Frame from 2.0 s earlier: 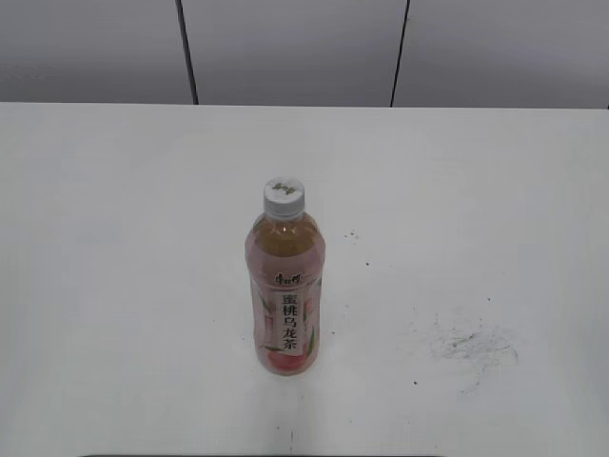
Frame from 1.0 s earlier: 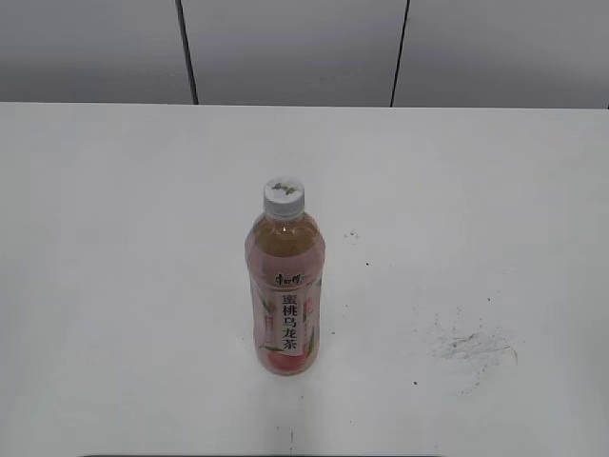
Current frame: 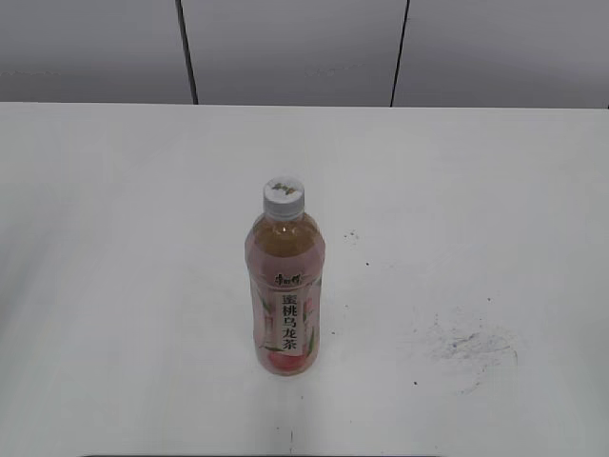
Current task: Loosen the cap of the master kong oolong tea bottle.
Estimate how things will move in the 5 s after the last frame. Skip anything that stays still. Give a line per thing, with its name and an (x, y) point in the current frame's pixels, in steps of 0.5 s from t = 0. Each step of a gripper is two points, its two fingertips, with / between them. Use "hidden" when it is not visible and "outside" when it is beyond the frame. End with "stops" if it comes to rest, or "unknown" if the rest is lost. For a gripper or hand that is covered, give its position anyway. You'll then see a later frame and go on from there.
robot's left gripper: outside outside (111, 80)/(148, 97) (197, 140)/(218, 188) (210, 173)/(221, 226) (225, 196)/(238, 236) (264, 220)/(280, 266) (294, 235)/(317, 280) (318, 214)/(340, 256) (324, 225)/(341, 261) (324, 225)/(341, 261)

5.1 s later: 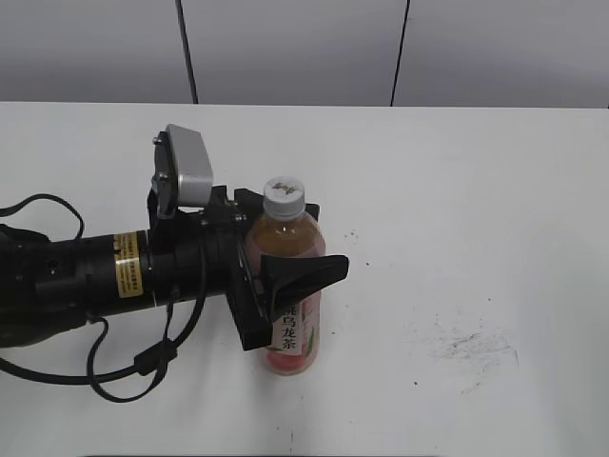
robot's left gripper: (324, 225)/(341, 261) (324, 225)/(341, 261) (324, 225)/(341, 261) (324, 225)/(341, 261) (324, 225)/(341, 261) (324, 225)/(341, 262) (325, 226)/(341, 263) (326, 227)/(342, 264) (326, 227)/(341, 264) (328, 234)/(343, 273) (330, 236)/(343, 276)
robot's right gripper: outside outside (411, 39)/(449, 20) (269, 134)/(318, 114) (247, 186)/(297, 165) (264, 178)/(313, 158) (268, 201)/(315, 181) (274, 201)/(309, 186) (272, 205)/(297, 187) (287, 211)/(277, 182) (298, 208)/(266, 189)

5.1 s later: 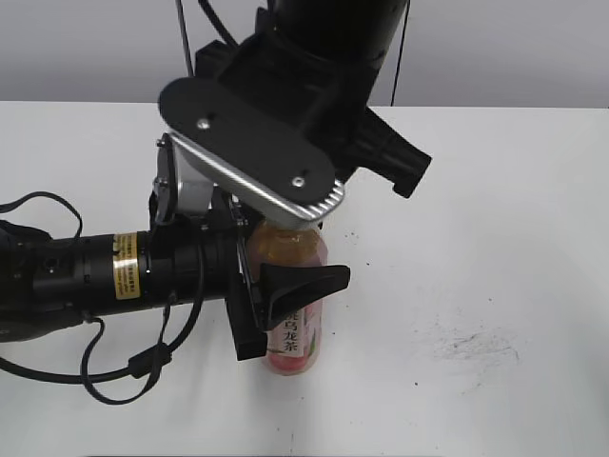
robot's right gripper: (297, 208)/(264, 190) (295, 219)/(262, 180) (276, 212)/(307, 161) (251, 208)/(307, 187) (268, 210)/(303, 198) (276, 219)/(300, 198) (295, 222)/(281, 192) (308, 213)/(271, 200) (313, 214)/(275, 184) (308, 206)/(303, 157) (275, 205)/(313, 172)

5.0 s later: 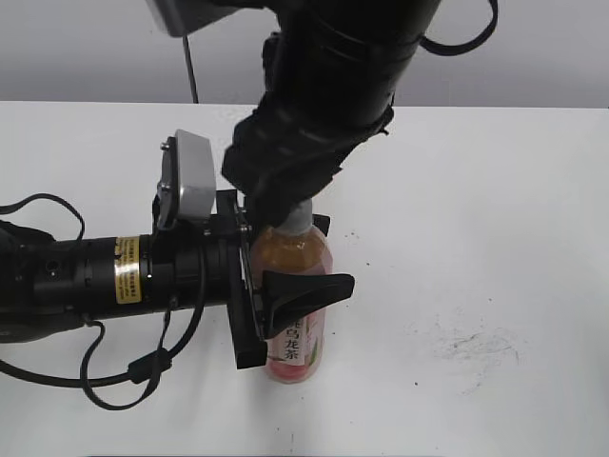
robot's right gripper: (276, 208)/(309, 172) (272, 195)/(325, 181) (276, 212)/(309, 202) (286, 222)/(295, 194) (306, 218)/(275, 196) (311, 211)/(276, 196) (323, 223)/(296, 161) (270, 236)/(305, 183) (259, 217)/(310, 196) (276, 214)/(303, 197) (293, 215)/(284, 185)

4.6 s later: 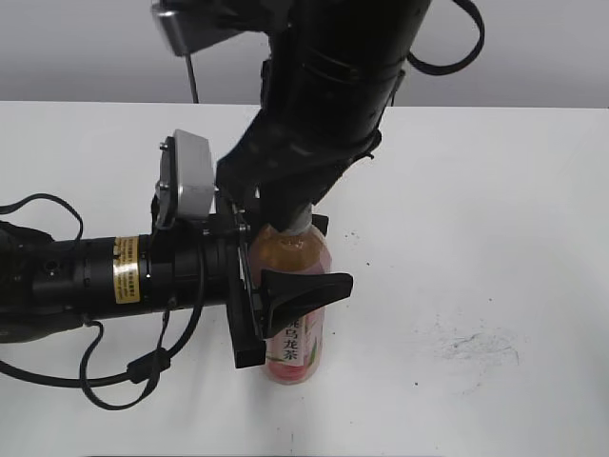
robot's left gripper: (333, 240)/(345, 281) (333, 240)/(345, 281) (334, 243)/(346, 285) (334, 244)/(346, 286) (334, 244)/(346, 286) (334, 243)/(346, 284) (333, 242)/(346, 284) (336, 244)/(348, 288) (337, 249)/(348, 293) stops
robot's right gripper: (280, 216)/(300, 194) (296, 210)/(278, 182) (274, 187)/(269, 184) (289, 190)/(268, 142) (256, 187)/(297, 151) (269, 223)/(308, 195) (290, 225)/(303, 198) (296, 226)/(275, 197) (305, 222)/(270, 204) (309, 217)/(271, 204) (309, 214)/(270, 207)

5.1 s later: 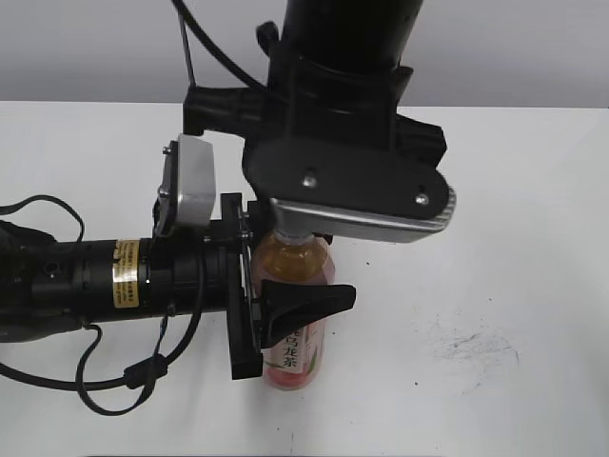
robot's right gripper: (309, 212)/(270, 209) (308, 205)/(270, 207) (307, 205)/(268, 206) (305, 213)/(265, 201) (304, 211)/(260, 147) (269, 206)/(299, 149) (246, 234)/(296, 195) (260, 226)/(300, 192) (260, 241)/(299, 208) (279, 237)/(288, 208) (296, 232)/(269, 205)

